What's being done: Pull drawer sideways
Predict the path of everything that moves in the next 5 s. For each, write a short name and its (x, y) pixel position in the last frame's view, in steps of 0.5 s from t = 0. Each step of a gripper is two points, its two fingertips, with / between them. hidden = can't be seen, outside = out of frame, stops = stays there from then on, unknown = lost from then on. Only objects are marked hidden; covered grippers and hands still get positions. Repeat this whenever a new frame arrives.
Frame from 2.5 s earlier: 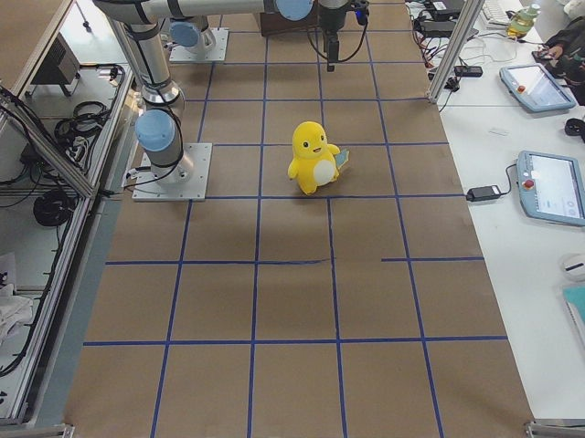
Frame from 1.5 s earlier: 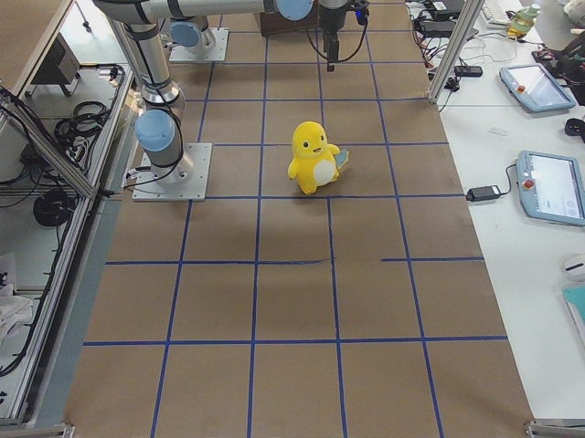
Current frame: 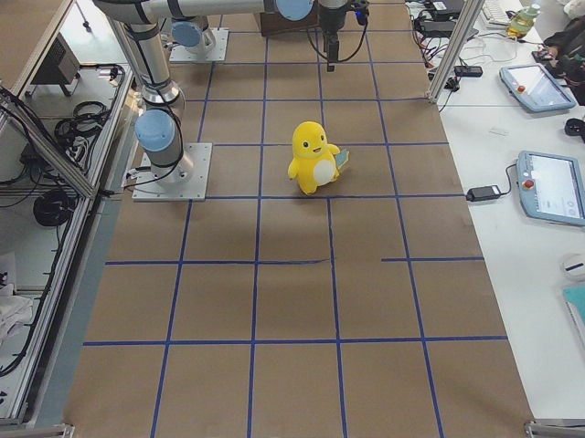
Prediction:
robot's left gripper: outside outside outside outside/(311, 9) outside/(308, 15) (304, 1)/(308, 16) outside/(309, 12) outside/(308, 8) outside/(307, 9) outside/(304, 10) outside/(302, 10)

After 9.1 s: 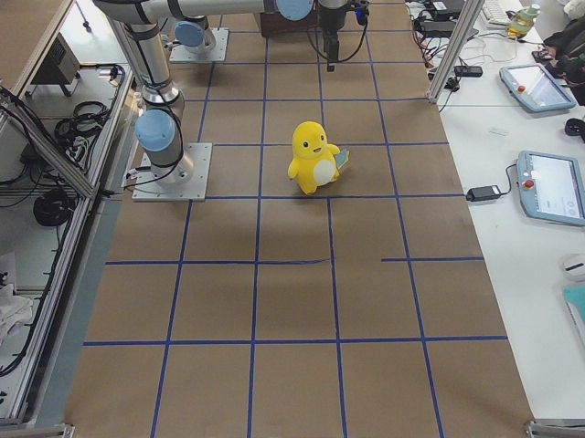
robot's left gripper: (303, 2)/(304, 6) (304, 3)/(304, 6) (305, 2)/(306, 6) (306, 4)/(307, 7) (306, 6)/(307, 9) (307, 7)/(308, 11) (308, 8)/(308, 12) (309, 10)/(309, 14) stops

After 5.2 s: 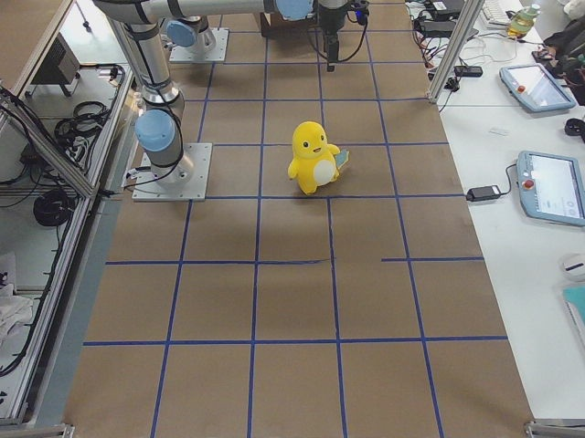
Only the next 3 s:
robot's left gripper: (312, 14)/(312, 18) (312, 15)/(313, 19) (313, 14)/(314, 20) (317, 3)/(322, 22) outside/(322, 14) outside outside

